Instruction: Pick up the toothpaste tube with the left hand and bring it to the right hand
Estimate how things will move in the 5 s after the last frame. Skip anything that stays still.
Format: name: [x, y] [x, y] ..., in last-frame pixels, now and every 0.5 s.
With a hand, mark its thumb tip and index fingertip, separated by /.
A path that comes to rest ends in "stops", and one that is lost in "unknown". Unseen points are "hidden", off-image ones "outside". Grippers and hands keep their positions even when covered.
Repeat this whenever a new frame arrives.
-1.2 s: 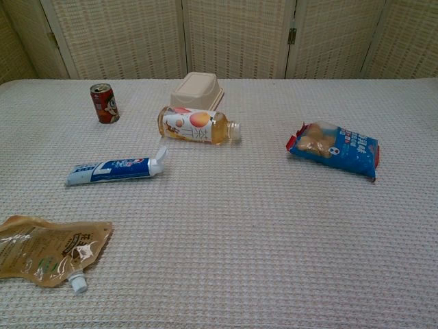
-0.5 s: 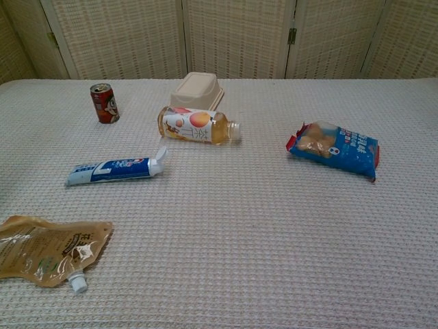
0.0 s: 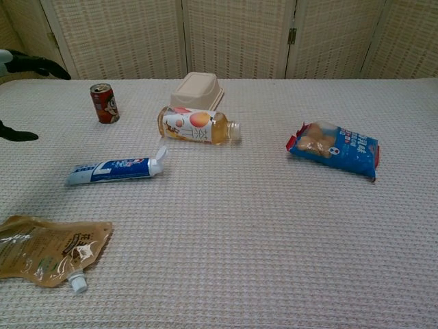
blue and white toothpaste tube: [117, 170] [117, 170] [116, 170] [114, 168] [114, 167] [114, 166] [115, 163] [130, 151] [160, 135] [188, 131] [192, 131]
left robot hand: [38, 137]/[70, 78] [89, 164]/[120, 114] [109, 179]/[138, 134] [103, 176]/[124, 140] [115, 174]/[131, 149] [114, 173]/[127, 153] [112, 172]/[121, 154] [127, 159]/[133, 141] [155, 144]/[161, 123] [181, 141]/[189, 117] [185, 141]/[192, 116]
right robot hand: outside outside outside outside outside outside outside outside outside [319, 127]/[270, 76] [304, 135]/[257, 86]

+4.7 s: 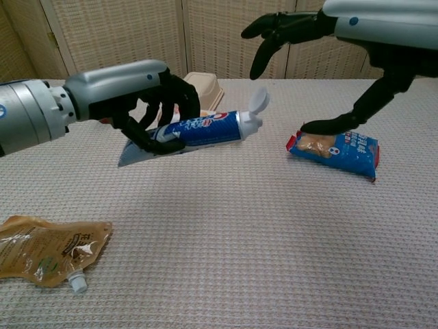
blue and white toothpaste tube: [192, 133] [192, 129] [191, 122] [199, 110] [208, 103] [214, 97] [214, 94] [211, 90] [206, 89] [183, 114] [145, 147]
left robot hand: [185, 144]/[194, 119] [184, 139]/[191, 113] [182, 132]/[188, 106] [189, 125]/[192, 95] [199, 119]/[200, 89] [205, 114]/[206, 83] [206, 109]/[205, 78] [204, 103]/[202, 73] [199, 101]/[198, 74] [179, 123]/[182, 97] [146, 152]/[155, 129]
right robot hand: [301, 129]/[253, 78] [306, 140]/[261, 93] [311, 136]/[267, 87] [303, 69]/[252, 7] [263, 33]/[222, 0] [229, 8]/[203, 0] [225, 1]/[194, 0] [229, 0]/[192, 0] [248, 0]/[210, 0] [305, 0]/[263, 0] [358, 0]/[315, 0]

